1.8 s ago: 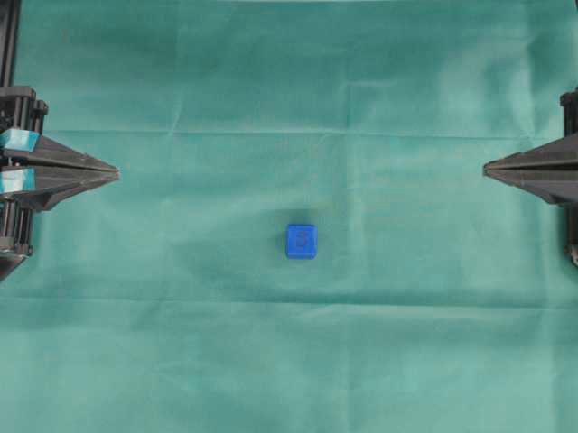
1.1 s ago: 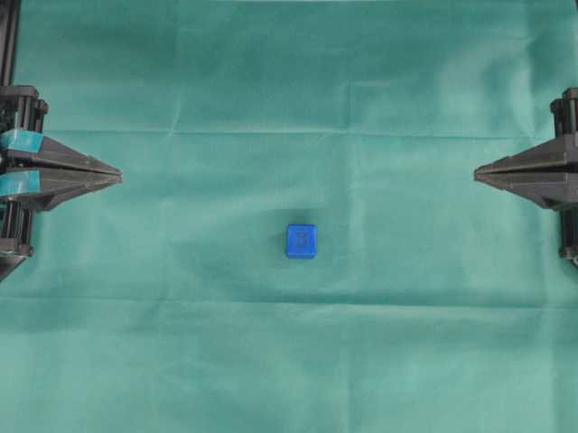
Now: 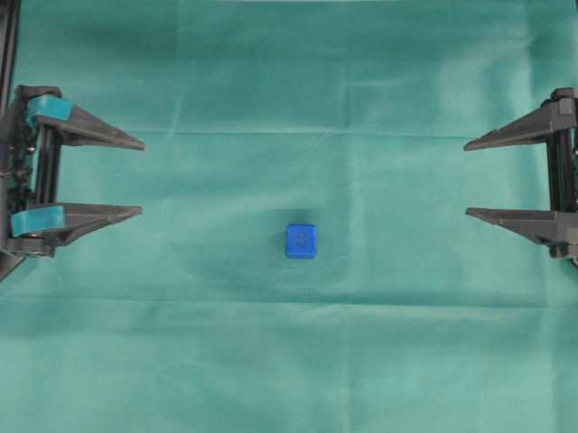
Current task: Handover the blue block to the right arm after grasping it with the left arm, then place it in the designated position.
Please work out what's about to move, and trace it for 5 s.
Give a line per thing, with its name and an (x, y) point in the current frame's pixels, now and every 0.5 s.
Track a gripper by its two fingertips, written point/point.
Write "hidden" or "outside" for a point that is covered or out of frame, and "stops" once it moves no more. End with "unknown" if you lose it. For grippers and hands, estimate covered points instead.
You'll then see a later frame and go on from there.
robot's left gripper: (149, 133)/(141, 220) (229, 131)/(224, 219) (314, 133)/(313, 221) (316, 146)/(315, 230) (307, 173)/(308, 250) (305, 175)/(305, 251) (306, 175)/(306, 251) (308, 175)/(308, 251) (313, 183)/(313, 256) (320, 198)/(321, 265) (322, 205)/(323, 270)
robot's right gripper: (478, 222)/(468, 141) (478, 222)/(468, 141) (475, 223)/(466, 142) (475, 223)/(466, 142) (474, 223)/(465, 143) (472, 224)/(463, 144) (471, 224)/(463, 145) (471, 224)/(463, 145) (471, 224)/(462, 145) (467, 225)/(459, 147) (464, 222)/(457, 144)

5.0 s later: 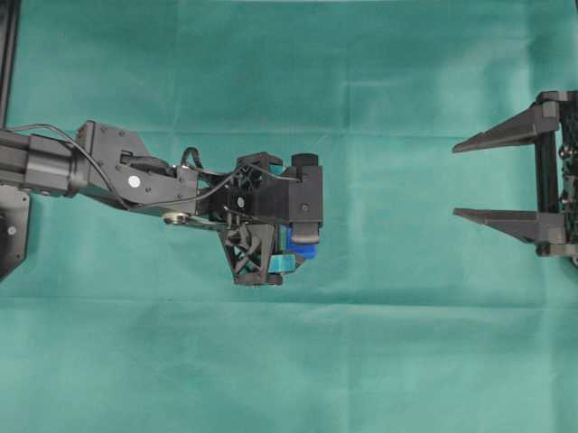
blue block: (302, 241) (302, 241) (301, 241) (300, 241) (298, 231) (294, 213) (290, 196) (288, 194) (288, 194) (288, 194) (281, 187)
robot's left gripper: (322, 206)/(323, 270) (321, 215)/(322, 276) (320, 230)/(320, 261) (318, 232)/(319, 260) (320, 225)/(320, 255) (316, 204)/(316, 238) (310, 179)/(310, 218) (308, 177)/(308, 216) (308, 177)/(308, 216) (308, 177)/(308, 216) (303, 172)/(302, 212)

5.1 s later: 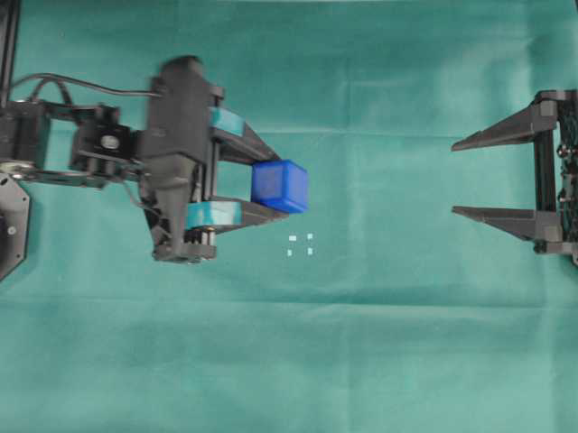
blue block: (279, 186) (272, 181) (268, 179) stops
robot's left gripper: (299, 168)/(298, 209) (286, 160)/(284, 202) stops
robot's right gripper: (462, 220)/(456, 142) (462, 221)/(456, 142) (463, 221)/(456, 141) (463, 217)/(458, 131) (458, 203)/(463, 143) (456, 193)/(461, 144) (456, 192)/(461, 144) (457, 193)/(462, 144) (448, 192)/(453, 143) (380, 200)/(373, 154) (303, 209)/(282, 166)

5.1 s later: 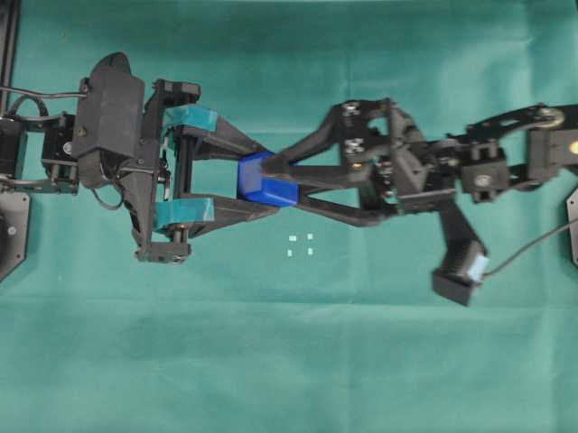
blue block: (268, 179) (267, 179) (267, 177) (269, 176) (273, 173) (315, 168) (343, 167) (344, 175) (346, 166) stops
robot's left gripper: (286, 160)/(284, 202) (285, 161)/(284, 203) (284, 162)/(283, 204) (283, 157)/(281, 211) (282, 140)/(279, 228) (250, 135)/(245, 225) (243, 135)/(237, 225) stops
robot's right gripper: (284, 210)/(261, 167) (261, 209)/(238, 170) (259, 204)/(242, 177) (260, 202)/(243, 176) (260, 200)/(243, 174) (304, 196)/(290, 169) (331, 192)/(320, 164) (329, 204)/(321, 151) (329, 200)/(327, 149) stops

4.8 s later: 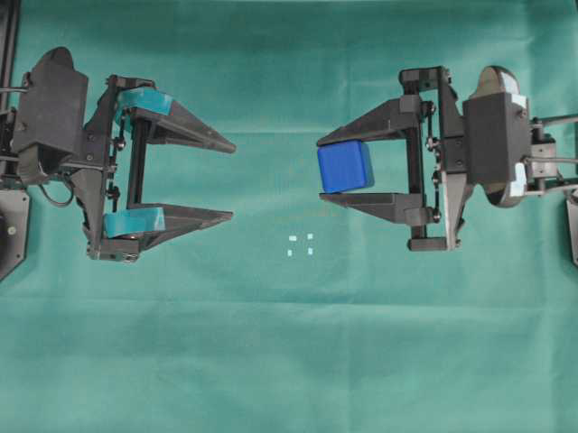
blue block: (346, 166) (346, 166) (346, 166) (349, 171) (368, 182) (374, 186) (367, 195) (342, 214) (314, 236) (297, 245) (290, 246)
robot's right gripper: (329, 201)/(326, 149) (329, 201)/(327, 149) (329, 201)/(326, 149) (331, 204)/(328, 153) (351, 213)/(351, 166) (360, 217)/(361, 172) (352, 223)/(353, 179) (326, 242)/(326, 200) (300, 267)/(299, 228) (283, 276)/(283, 240) (276, 274)/(277, 240)

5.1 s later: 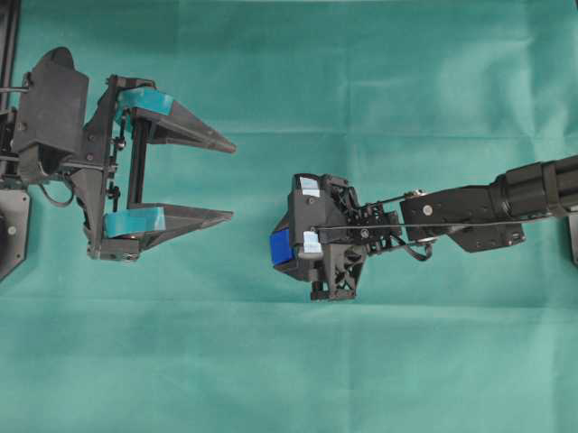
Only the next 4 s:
blue block: (289, 245) (287, 245) (287, 245) (287, 245) (292, 249) (306, 254) stops
robot's right gripper: (276, 275)/(277, 240) (274, 275)/(274, 240) (274, 274)/(274, 240) (274, 274)/(274, 240) (275, 277)/(275, 242) (268, 288)/(269, 231) (268, 284)/(269, 225) (283, 259)/(283, 191) (316, 229)/(316, 149)

